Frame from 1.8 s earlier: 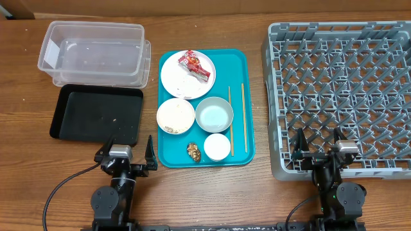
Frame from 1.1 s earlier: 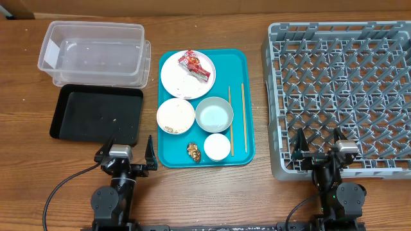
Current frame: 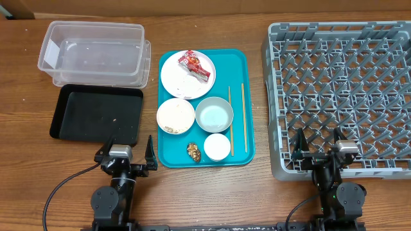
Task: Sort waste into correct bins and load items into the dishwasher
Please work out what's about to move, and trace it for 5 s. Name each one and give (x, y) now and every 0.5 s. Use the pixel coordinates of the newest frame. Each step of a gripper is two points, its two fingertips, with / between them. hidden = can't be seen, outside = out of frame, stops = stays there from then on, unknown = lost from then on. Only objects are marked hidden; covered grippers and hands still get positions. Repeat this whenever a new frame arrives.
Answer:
crumpled white napkin: (187, 83) (187, 83) (187, 83) (187, 83) (187, 83) (187, 83) (187, 83) hidden hidden hidden (178, 46)
robot's left gripper: (116, 135)/(150, 137) (116, 135)/(150, 137) (116, 135)/(150, 137) (113, 134)/(146, 133) (112, 119)/(147, 117) (125, 108)/(158, 106) (146, 67)/(177, 69) (169, 76)/(196, 82) (180, 84)/(187, 85) (181, 81)/(181, 81) (142, 37)/(143, 37)
robot's right gripper: (300, 129)/(334, 129) (300, 129)/(334, 129) (300, 129)/(334, 129) (300, 129)/(334, 129) (305, 114)/(341, 116) (294, 113)/(328, 113) (293, 113)/(327, 113) (293, 114)/(327, 113) stops

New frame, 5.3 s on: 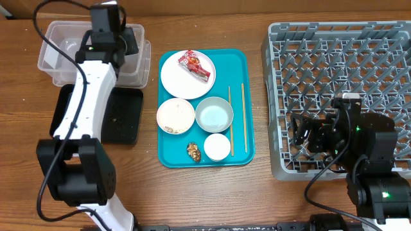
red wrapper: (195, 65) (195, 65) (195, 65) hidden (202, 48) (130, 13) (122, 34) hidden hidden (118, 56) (118, 56)
robot's left gripper: (116, 40)/(126, 38) (154, 43)/(176, 40) (195, 78)/(217, 68) (202, 77)/(203, 77) (191, 72)/(191, 72) (122, 50)/(122, 50) (117, 67)/(117, 67) (107, 70)/(127, 62) (146, 68)/(169, 66) (167, 83)/(190, 84) (173, 99)/(196, 100)

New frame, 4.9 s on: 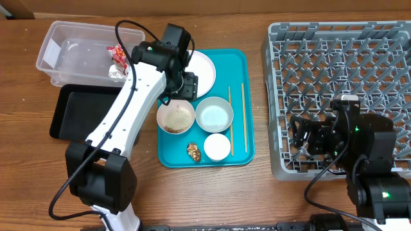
white cup: (217, 147) (217, 147) (217, 147) (221, 149) (233, 113) (249, 64) (251, 67) (259, 75) (266, 81) stops
robot's left gripper: (171, 95)/(193, 96) (182, 106)/(205, 109) (196, 143)/(215, 149) (210, 146)/(210, 147) (218, 118)/(218, 118) (235, 64)/(235, 64) (238, 68)/(238, 68) (249, 77)/(249, 77) (255, 82)/(255, 82) (255, 82)/(255, 82) (250, 82)/(254, 81)
robot's right gripper: (292, 119)/(325, 119) (292, 119)/(325, 119) (292, 120)/(325, 120) (292, 120)/(325, 120) (304, 115)/(339, 119) (267, 90)/(291, 84) (259, 94)/(271, 76) (260, 99)/(267, 71) (261, 97)/(267, 71) (262, 93)/(266, 73) (262, 90)/(267, 76)

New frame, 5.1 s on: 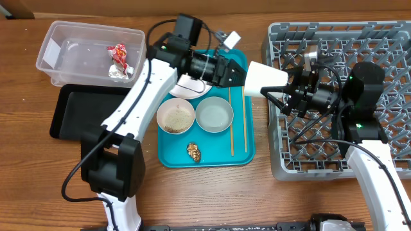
white cup: (265, 80) (283, 80) (366, 89) (407, 121) (406, 128) (402, 133) hidden (402, 133) stops
pale grey bowl: (214, 114) (214, 114) (214, 114) (214, 114) (214, 114) (214, 114) (214, 114) (214, 114) (216, 115) (225, 104) (286, 60)
wooden chopstick: (231, 121) (231, 121) (231, 121) (231, 121) (231, 121) (231, 121) (231, 121) (231, 121) (233, 121) (239, 121) (242, 121)
robot's left gripper: (245, 81)/(250, 79) (167, 79)/(180, 76) (143, 76)/(161, 74) (143, 77)/(160, 75) (142, 78)/(161, 75) (142, 79)/(161, 76) (139, 79)/(162, 76) stops
robot's right gripper: (262, 89)/(268, 76) (281, 83)/(294, 84) (363, 84)/(384, 97) outside (409, 121)/outside (399, 118)/outside (352, 60)/(372, 75) (244, 90)/(264, 91) (229, 120)/(243, 120) (239, 123)/(239, 123) (301, 50)/(301, 50)

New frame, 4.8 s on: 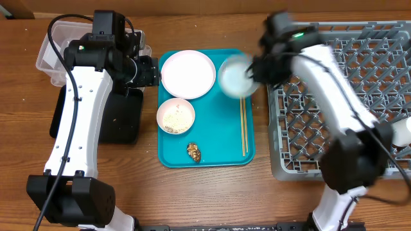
pale grey bowl: (238, 76) (382, 27) hidden hidden (399, 41) hidden hidden (399, 41) stops
robot's left gripper: (137, 80)/(161, 77) (137, 80)/(161, 78) (137, 81)/(161, 78) (137, 81)/(161, 79) (137, 81)/(161, 79) (136, 82)/(162, 79) (155, 83)/(180, 83) (187, 111)/(210, 115) (192, 122)/(205, 125) (197, 119)/(201, 120) (199, 119)/(199, 119)
robot's right gripper: (258, 81)/(258, 81) outside outside outside (406, 94)/outside (383, 80)/outside (291, 77)/(319, 85) (283, 81)/(312, 87) (283, 81)/(312, 88) (283, 82)/(312, 88) (283, 85)/(312, 92)

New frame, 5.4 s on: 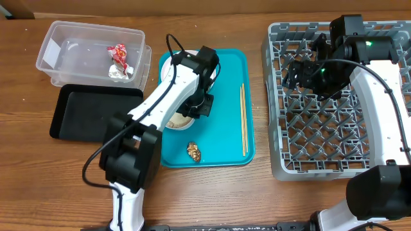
pale pink bowl: (177, 112) (158, 104) (135, 102) (126, 106) (113, 96) (113, 95) (149, 100) (185, 104) (205, 108) (215, 111) (222, 112)
leftover rice: (178, 116) (158, 110) (130, 113) (119, 126) (113, 124) (113, 124) (111, 122) (109, 120) stops
robot's left gripper: (195, 118)/(195, 118) (175, 106)/(175, 106) (141, 96)/(141, 96) (125, 104)/(125, 104) (111, 96)/(111, 96) (110, 95)/(110, 95) (112, 97)/(112, 97) (181, 102)/(181, 102) (225, 122)/(225, 122) (214, 115)/(227, 122) (165, 92)/(183, 93)
robot's right gripper: (284, 85)/(313, 92) (285, 86)/(315, 92) (286, 87)/(316, 93) (287, 88)/(316, 94) (287, 88)/(316, 94) (287, 89)/(316, 95) (287, 89)/(317, 95) (287, 89)/(317, 95) (287, 89)/(317, 95) (287, 88)/(317, 94) (266, 78)/(295, 79)

